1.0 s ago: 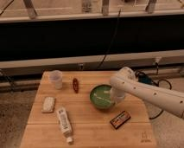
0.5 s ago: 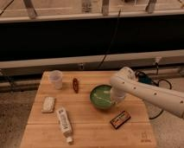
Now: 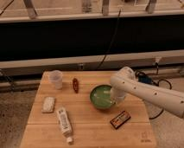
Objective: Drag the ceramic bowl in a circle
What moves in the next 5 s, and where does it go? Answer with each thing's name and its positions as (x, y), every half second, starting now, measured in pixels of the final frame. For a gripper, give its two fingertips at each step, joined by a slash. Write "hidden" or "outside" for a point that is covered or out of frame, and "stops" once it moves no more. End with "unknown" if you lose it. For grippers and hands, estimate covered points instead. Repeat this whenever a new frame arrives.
green ceramic bowl: (102, 97) (105, 94) (103, 89) (97, 90) (95, 96) (105, 98) (115, 93) (115, 86) (104, 86) (98, 91) (101, 91)
robot's right gripper: (115, 106)/(114, 105) (117, 102)/(116, 101) (115, 96)/(114, 95) (108, 97)/(107, 96) (107, 103)/(105, 102) (118, 106)/(117, 105) (128, 101)/(127, 101) (126, 95)/(125, 94) (115, 94)/(115, 93) (109, 97)/(108, 96) (113, 103)/(112, 103)

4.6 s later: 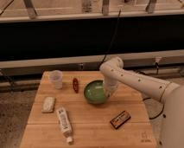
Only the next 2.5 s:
green ceramic bowl: (97, 92) (102, 91) (108, 90) (112, 90) (106, 89) (102, 88)
robot's right gripper: (109, 98)/(108, 98) (115, 103)/(114, 103) (127, 101)/(126, 101) (124, 95)/(123, 95) (117, 93)/(116, 93) (112, 96)/(111, 96)

